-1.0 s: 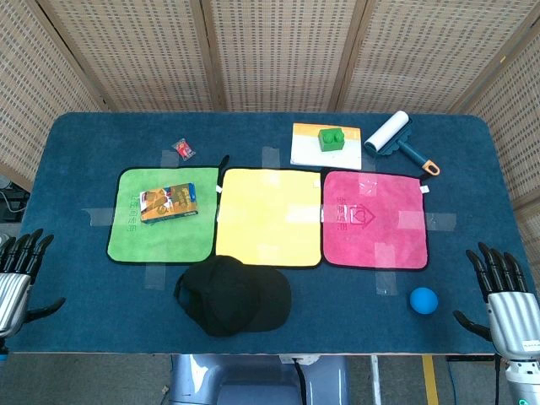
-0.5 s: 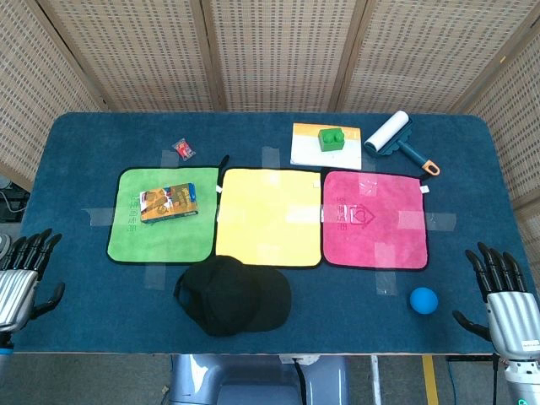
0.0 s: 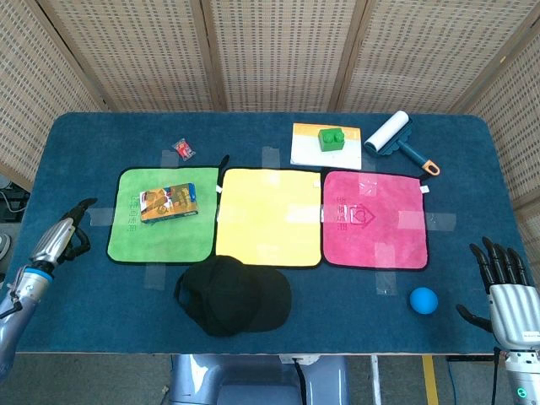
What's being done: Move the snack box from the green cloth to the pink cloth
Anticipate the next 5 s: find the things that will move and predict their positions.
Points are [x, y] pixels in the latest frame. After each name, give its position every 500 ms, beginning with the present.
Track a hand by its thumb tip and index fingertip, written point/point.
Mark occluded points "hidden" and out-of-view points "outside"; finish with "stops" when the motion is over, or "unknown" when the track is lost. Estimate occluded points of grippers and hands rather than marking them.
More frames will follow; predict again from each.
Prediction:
orange and blue snack box: [169, 203] [169, 203] [173, 202] [193, 202] [221, 197] [244, 194] [260, 191] stops
left robot hand: [78, 230]/[96, 199] [103, 212]/[118, 186] [135, 208]/[147, 186] [156, 208]/[170, 187] [182, 208]/[197, 186] [208, 209]/[224, 188] [232, 213]/[252, 194] [228, 212]/[247, 188] [146, 199]/[147, 159] [70, 235]/[36, 178] [57, 240]/[21, 179]
right robot hand: [457, 305]/[471, 245] [458, 304]/[471, 243] [462, 302]/[478, 240] [465, 301]/[482, 240] [467, 300]/[485, 239] [472, 299]/[491, 238] [475, 298]/[496, 237] [478, 297]/[499, 236] [457, 283]/[469, 226] [388, 229]/[374, 195] [300, 192]/[283, 175]

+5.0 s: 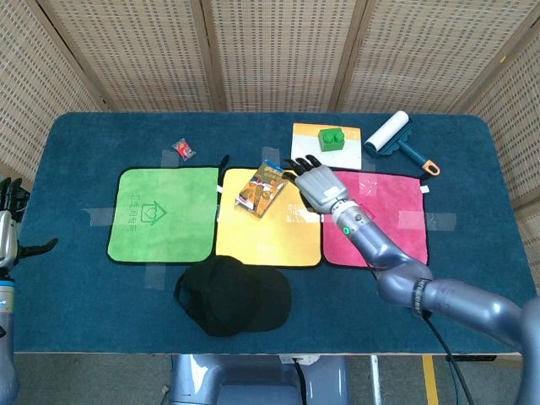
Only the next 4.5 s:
orange and blue snack box: [263, 189] [263, 189] [263, 189] [273, 192] [299, 194] [328, 203] [356, 214] [370, 219] stops
left robot hand: [57, 240]/[21, 179] [54, 238]/[16, 179] [52, 236]/[15, 178] [54, 236]/[16, 178] [57, 237]/[21, 179] [60, 239]/[26, 180] [62, 240]/[30, 181] [66, 241]/[34, 182] [69, 243]/[38, 183] [68, 250]/[41, 188]
right robot hand: [300, 192]/[283, 175] [263, 192]/[250, 170] [248, 199]/[240, 180] [256, 202]/[247, 187] [283, 203]/[274, 187] [312, 211]/[300, 197] [339, 220]/[326, 207] [356, 225]/[344, 211] [356, 219]/[337, 194] [396, 218]/[383, 156]

